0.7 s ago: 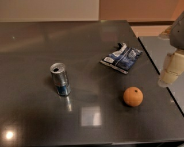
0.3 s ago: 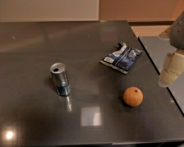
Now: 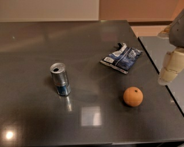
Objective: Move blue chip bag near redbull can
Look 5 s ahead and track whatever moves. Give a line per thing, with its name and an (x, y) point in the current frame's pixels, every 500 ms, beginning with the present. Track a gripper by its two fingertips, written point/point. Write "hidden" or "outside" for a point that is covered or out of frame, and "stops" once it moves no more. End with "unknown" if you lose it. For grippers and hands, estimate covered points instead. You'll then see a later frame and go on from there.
blue chip bag: (122, 58) (122, 58) (122, 58) (122, 58) (122, 58) (122, 58) (122, 58) (120, 57) (117, 58) (111, 61) (100, 68)
robot gripper: (162, 82)/(158, 36) (161, 81)/(157, 35) (156, 72)/(150, 33) (149, 63)/(140, 31) (144, 63)/(135, 34) (140, 63)/(130, 37) (135, 63)/(126, 38) (131, 62)/(126, 43) (126, 59)/(123, 48) (119, 58)/(118, 51) (108, 62)/(107, 55)

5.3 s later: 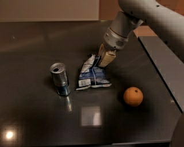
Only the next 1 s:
blue chip bag: (94, 73) (89, 76) (88, 76)
robot gripper: (101, 66)/(99, 58) (96, 68)/(95, 60) (95, 68)/(94, 59)

